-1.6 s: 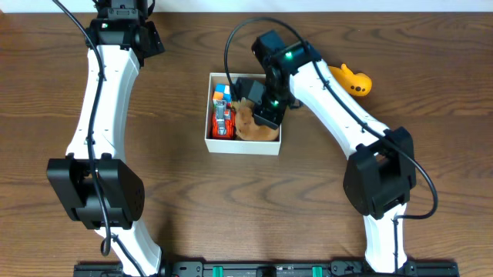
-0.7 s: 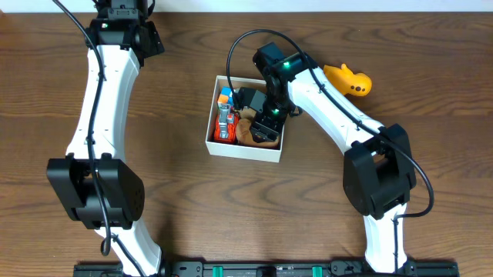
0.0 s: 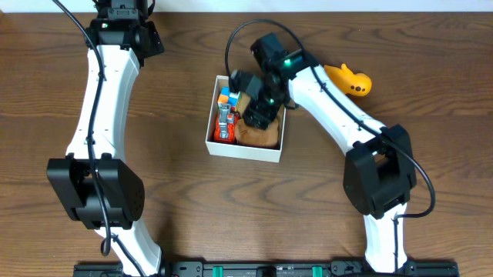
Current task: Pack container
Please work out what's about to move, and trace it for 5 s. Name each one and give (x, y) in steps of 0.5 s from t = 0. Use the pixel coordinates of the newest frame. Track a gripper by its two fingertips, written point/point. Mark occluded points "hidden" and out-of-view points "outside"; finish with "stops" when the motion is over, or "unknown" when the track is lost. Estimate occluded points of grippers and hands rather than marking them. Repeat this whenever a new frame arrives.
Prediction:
yellow rubber animal toy: (347, 82) (345, 82) (343, 82) (342, 81) (334, 72) (306, 46) (257, 72) (251, 86) (256, 90) (256, 97) (257, 108)
robot's right gripper: (247, 122)/(260, 100) (317, 81)/(342, 62) (357, 82)/(383, 64) (350, 107)/(368, 91) (360, 81)/(360, 81) (323, 58)/(323, 58) (279, 78)/(279, 78) (275, 89)/(275, 89) (282, 93)/(282, 93) (282, 97)/(285, 91) (278, 85)/(278, 85)

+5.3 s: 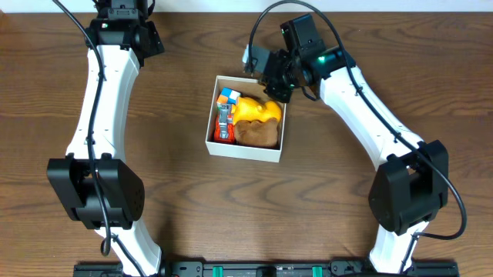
white cardboard box: (247, 119) (247, 119) (247, 119) (247, 119) (260, 96) stops
brown plush animal: (257, 132) (257, 132) (257, 132) (258, 133) (271, 110) stops
yellow rubber animal toy: (257, 111) (257, 112) (257, 113) (258, 114) (272, 90) (273, 88) stops
small puzzle cube: (229, 98) (229, 98) (229, 98) (228, 96) (245, 73) stops
red toy fire truck: (226, 124) (226, 124) (226, 124) (226, 123) (240, 96) stops
robot's right gripper: (258, 82)/(258, 82) (245, 100)/(245, 100) (239, 109)/(239, 109) (246, 121)/(246, 121) (259, 93)/(259, 93) (260, 92)/(260, 92) (261, 89)/(261, 89) (263, 82)/(263, 82) (269, 82)/(269, 82) (269, 84)/(270, 83) (261, 75)/(275, 57)

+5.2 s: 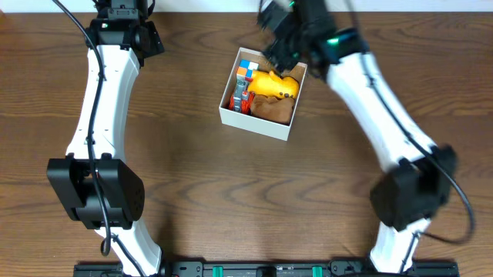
robot's right gripper: (269, 49)/(293, 24) (356, 24)/(400, 4) (368, 25)/(413, 8) (361, 28)/(406, 9) (403, 46)/(478, 16) (393, 131)/(455, 119) (368, 146)/(418, 140) (366, 149)/(412, 146) (361, 153)/(406, 149) stops

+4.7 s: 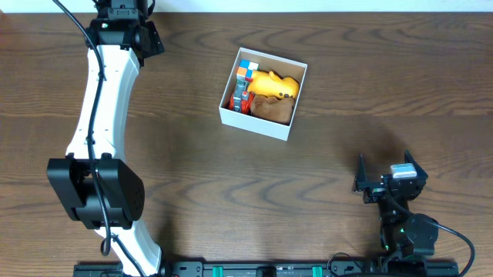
robot's left gripper: (103, 54)/(142, 44) (103, 54)/(142, 44) (103, 54)/(142, 44) (102, 55)/(142, 45) (13, 78)/(72, 48) (27, 166)/(76, 133) (89, 154)/(123, 131) (98, 166)/(129, 145) (103, 169)/(133, 149) (107, 170)/(134, 149) (114, 162)/(154, 151)

